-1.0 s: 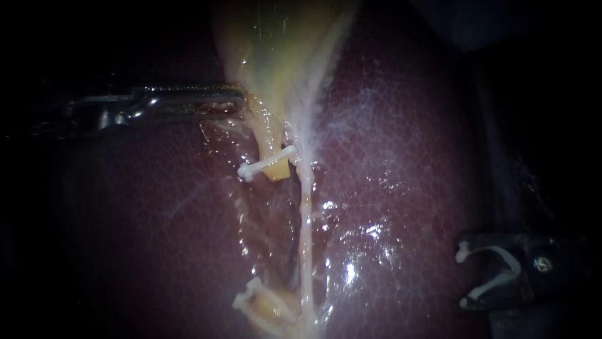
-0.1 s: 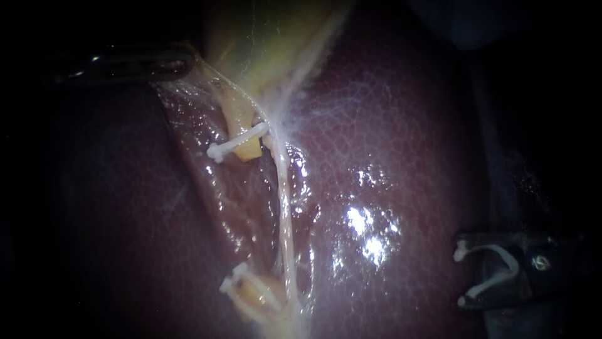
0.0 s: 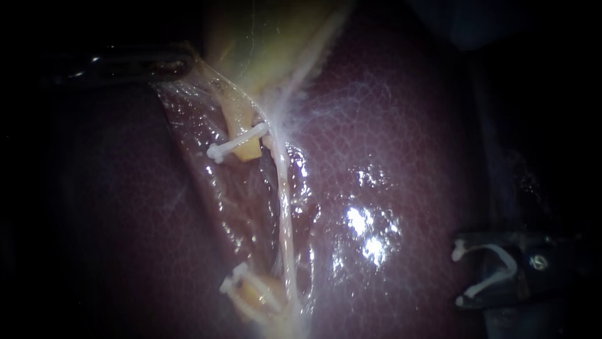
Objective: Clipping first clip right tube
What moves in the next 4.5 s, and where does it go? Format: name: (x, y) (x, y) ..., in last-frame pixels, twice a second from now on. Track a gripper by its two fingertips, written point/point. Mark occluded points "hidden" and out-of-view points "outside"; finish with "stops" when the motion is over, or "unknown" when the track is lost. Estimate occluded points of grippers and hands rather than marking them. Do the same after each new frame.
white surgical clip: (485, 272) (440, 262) (386, 245) (356, 250) (327, 255) (313, 259) (299, 263) (285, 266) (283, 273) (282, 278)
right gripper: (455, 240)/(457, 305) (409, 231)/(410, 296) (351, 214)/(351, 278) (327, 224)/(323, 281) (303, 234)/(295, 283) (289, 240)/(282, 290) (275, 245)/(268, 296) (261, 250)/(254, 302) (254, 263)/(251, 304) (248, 274)/(249, 305)

